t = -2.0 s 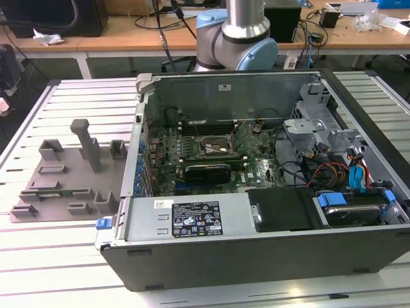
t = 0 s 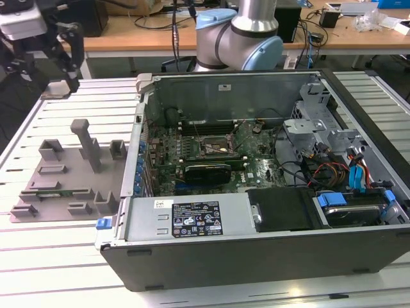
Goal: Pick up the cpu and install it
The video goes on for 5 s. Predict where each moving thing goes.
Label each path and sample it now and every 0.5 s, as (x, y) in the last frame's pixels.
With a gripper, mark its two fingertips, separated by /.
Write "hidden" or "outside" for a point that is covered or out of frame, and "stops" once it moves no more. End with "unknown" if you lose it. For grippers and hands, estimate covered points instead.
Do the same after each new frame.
silver square CPU chip: (57, 90) (72, 90) (88, 89) (106, 88) (126, 88) (142, 87) (159, 87) (176, 86) (191, 86) (202, 85) (209, 86)
gripper: (74, 89)/(46, 90) (89, 88)/(62, 89) (106, 88)/(78, 89) (121, 88)/(94, 89) (140, 88)/(113, 88) (158, 87)/(131, 88) (172, 87)/(146, 88) (188, 87)/(161, 88) (205, 87)/(178, 87) (218, 87)/(192, 87) (223, 86)/(197, 87)

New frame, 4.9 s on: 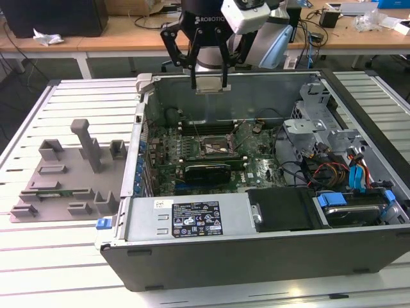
silver square CPU chip: (209, 85) (211, 89) (213, 94) (216, 99) (217, 106) (217, 111) (217, 114) (217, 117) (217, 119) (217, 121) (217, 123)
gripper: (223, 86)/(197, 87) (224, 88)/(198, 89) (227, 95)/(201, 95) (230, 101)/(205, 101) (231, 107)/(207, 108) (230, 113)/(207, 113) (229, 115)/(206, 116) (228, 116)/(206, 117) (227, 118)/(205, 119) (227, 121)/(206, 123) (228, 125)/(207, 126)

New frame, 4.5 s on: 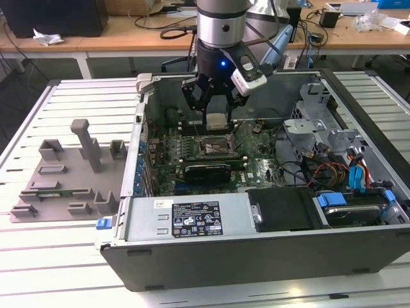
gripper: (227, 121)/(206, 123) (228, 125)/(207, 126) (227, 126)/(207, 128) (227, 127)/(207, 128) (227, 127)/(207, 128) (227, 127)/(207, 128) (227, 128)/(207, 128) (228, 128)/(208, 127) stops

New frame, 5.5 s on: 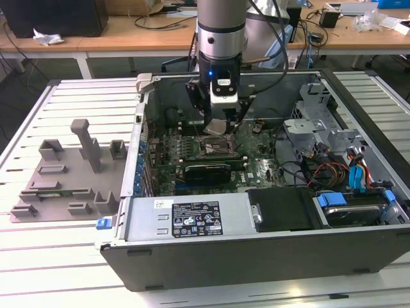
gripper: (228, 132)/(210, 125) (228, 133)/(211, 125) (228, 133)/(212, 125) (227, 134)/(212, 124) (227, 135)/(214, 124) (226, 136)/(215, 124) (225, 136)/(216, 124) (224, 137)/(217, 124) (223, 138)/(218, 124) (222, 140)/(218, 126) (222, 141)/(218, 128)

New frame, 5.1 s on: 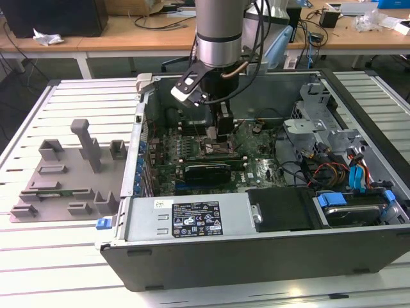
silver square CPU chip: (217, 133) (216, 135) (216, 137) (216, 139) (216, 141) stops
gripper: (221, 142)/(218, 129) (221, 143)/(218, 130) (221, 145)/(217, 133) (220, 149)/(217, 137) (219, 150)/(217, 137) (219, 149)/(217, 137) (218, 151)/(216, 139) stops

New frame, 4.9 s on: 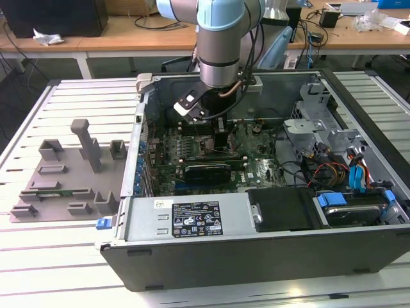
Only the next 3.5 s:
gripper: (219, 153)/(217, 141) (219, 153)/(217, 141) (219, 153)/(217, 140) (219, 153)/(217, 139) (219, 149)/(217, 135) (220, 146)/(217, 132) (219, 146)/(217, 132) (219, 142)/(218, 137)

